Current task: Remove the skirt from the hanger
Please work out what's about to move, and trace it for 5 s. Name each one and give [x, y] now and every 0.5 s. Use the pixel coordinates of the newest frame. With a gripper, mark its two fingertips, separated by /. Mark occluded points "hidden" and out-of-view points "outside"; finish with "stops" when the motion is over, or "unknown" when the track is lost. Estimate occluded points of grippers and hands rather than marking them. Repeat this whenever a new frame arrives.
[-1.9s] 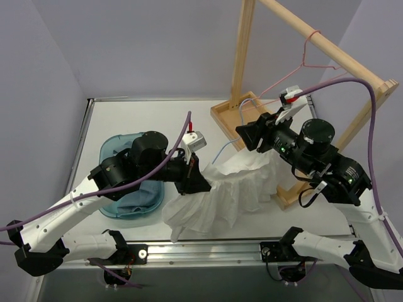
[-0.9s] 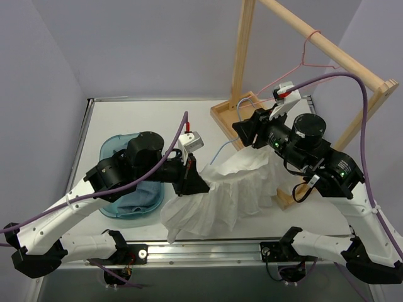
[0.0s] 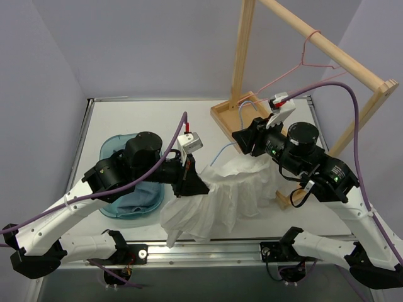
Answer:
white skirt: [217, 196] [215, 197] [225, 188] [233, 188] [233, 184] [235, 185] [245, 207] [224, 202] [185, 182] [139, 143] [112, 143]
blue wire hanger: [242, 152] [241, 153] [254, 150] [269, 154] [267, 155] [266, 153] [273, 139] [258, 133] [262, 121] [269, 125] [271, 126]
robot's left gripper: [209, 189]/[210, 190] [207, 182]/[212, 191] [200, 181]/[207, 193] [197, 183]/[197, 183] [182, 163]/[182, 163] [179, 165]/[179, 165] [200, 176]/[200, 176] [210, 191]/[210, 191] [169, 147]/[169, 147] [122, 104]/[122, 104] [88, 95]/[88, 95]
robot's right gripper: [233, 131]/[238, 129] [235, 131]/[237, 130] [249, 126]/[251, 126] [270, 132]/[273, 132] [281, 140]/[283, 140] [298, 135]/[300, 136] [296, 129]/[297, 129] [270, 109]/[271, 109] [285, 97]/[287, 97] [294, 102]/[295, 102] [291, 102]/[292, 102]

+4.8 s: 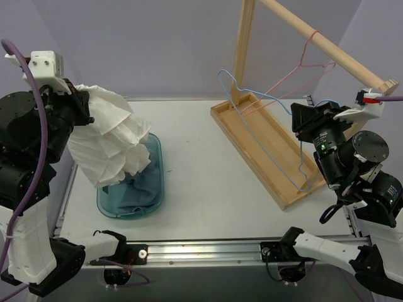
white skirt: [108, 135] [121, 158] [126, 163] [128, 168] [128, 173] [137, 173] [142, 172] stops
blue wire hanger: [271, 126] [271, 127] [271, 128] [269, 131] [266, 134] [266, 139] [265, 152] [260, 167] [255, 177] [249, 175] [246, 171]
teal plastic basket: [131, 176] [131, 176] [131, 176] [131, 176] [131, 176] [139, 173] [144, 172] stops
robot's left gripper: [88, 91]/[88, 91] [117, 118]/[117, 118] [120, 127]/[120, 127] [115, 149]/[115, 149] [119, 168]/[119, 168] [123, 178]/[135, 173] [118, 164]/[139, 156] [124, 141]/[144, 135] [180, 138]/[187, 156] [191, 160]/[190, 183] [188, 174]/[187, 189]
robot's right gripper: [292, 102]/[293, 102] [291, 102]/[293, 103] [292, 103]/[294, 104] [289, 105]/[291, 106] [285, 109]/[286, 110] [285, 113]/[287, 113] [275, 123]/[277, 123] [265, 136]/[267, 136] [249, 151]/[250, 151] [239, 149]/[240, 148] [235, 145]/[236, 144]

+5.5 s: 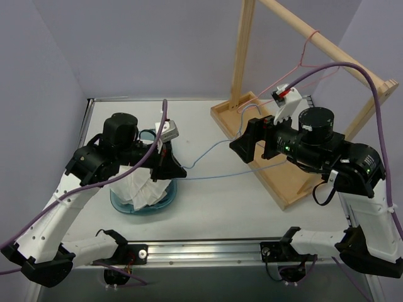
blue wire hanger: [238, 153] [242, 136] [277, 109] [302, 84] [311, 89] [309, 88] [296, 76] [291, 78] [313, 84] [306, 92] [298, 91]
pink wire hanger: [293, 78] [295, 77] [293, 79] [295, 78] [294, 77] [294, 77] [283, 66] [283, 71] [294, 79] [288, 78] [289, 76]
robot's left gripper: [187, 174]/[187, 174] [200, 162]/[200, 162] [229, 139]/[229, 139] [259, 109]/[259, 109] [270, 122]/[271, 122] [266, 122]/[266, 123] [256, 120]/[266, 132] [245, 113]/[260, 131] [234, 122]/[249, 138] [213, 118]/[229, 134] [194, 120]/[210, 135]
robot's right gripper: [230, 141]/[253, 132] [300, 126]/[310, 125] [324, 122]/[324, 122] [302, 120]/[302, 120] [310, 123]/[310, 123] [290, 130]/[290, 130] [280, 131]/[280, 131] [270, 137]/[270, 137] [264, 129]/[264, 129] [268, 103]/[293, 108] [272, 87]/[300, 93]

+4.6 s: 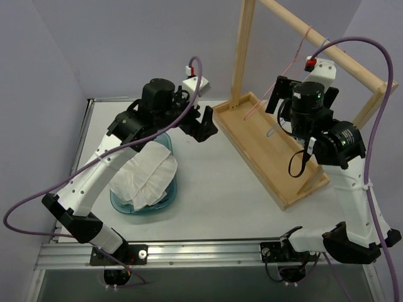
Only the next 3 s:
blue wire hanger: [303, 94] [296, 90] [298, 74] [294, 72] [291, 83] [287, 81] [285, 81]
pink wire hanger: [286, 77] [290, 76] [292, 69] [289, 69] [286, 80] stops
robot's left gripper: [202, 115]/[218, 130] [193, 123]/[208, 138] [188, 126]/[204, 140] [186, 129]/[201, 143] [180, 132]/[196, 145] [161, 147]/[177, 153] [155, 178]/[164, 183]
robot's right gripper: [275, 96]/[305, 103] [266, 81]/[293, 87] [254, 69]/[275, 73] [249, 64]/[273, 69] [277, 76]/[306, 82] [282, 130]/[310, 136] [289, 158]/[314, 163]

